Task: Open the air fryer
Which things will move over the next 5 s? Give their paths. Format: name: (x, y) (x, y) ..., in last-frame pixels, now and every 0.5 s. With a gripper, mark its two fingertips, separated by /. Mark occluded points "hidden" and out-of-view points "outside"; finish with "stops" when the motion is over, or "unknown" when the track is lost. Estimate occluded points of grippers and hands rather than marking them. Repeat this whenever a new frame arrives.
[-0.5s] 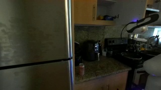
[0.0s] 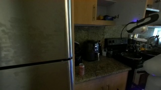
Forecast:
gripper: (133, 53)/(127, 53) (125, 56)/(121, 57) (122, 55)/(118, 57) (114, 54)/(110, 56) (111, 54)/(107, 56) (106, 54)/(102, 55) (105, 54)/(100, 55) (102, 54)/(97, 56) (100, 55)/(95, 56) (99, 55)/(96, 56) (98, 55)/(97, 56)

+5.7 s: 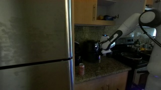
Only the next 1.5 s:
gripper: (100, 57)/(98, 58) (101, 58)/(98, 58) (103, 55)/(98, 56) (106, 53)/(100, 54)

